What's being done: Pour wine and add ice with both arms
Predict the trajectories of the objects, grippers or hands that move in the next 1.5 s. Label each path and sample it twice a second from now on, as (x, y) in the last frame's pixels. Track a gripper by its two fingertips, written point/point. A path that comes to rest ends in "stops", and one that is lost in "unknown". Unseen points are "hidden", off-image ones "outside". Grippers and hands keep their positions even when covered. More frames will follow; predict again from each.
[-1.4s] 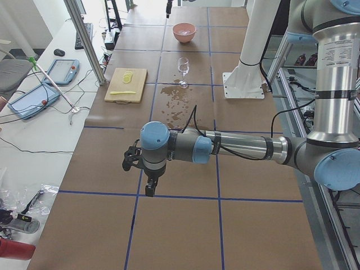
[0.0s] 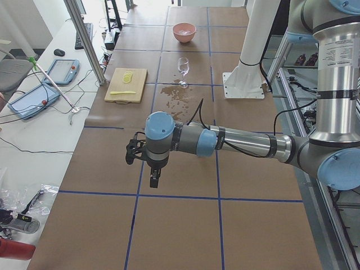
robot's left gripper: (155, 184)/(158, 164) (157, 179)/(162, 161) (159, 176)/(164, 157) (158, 175)/(164, 157)

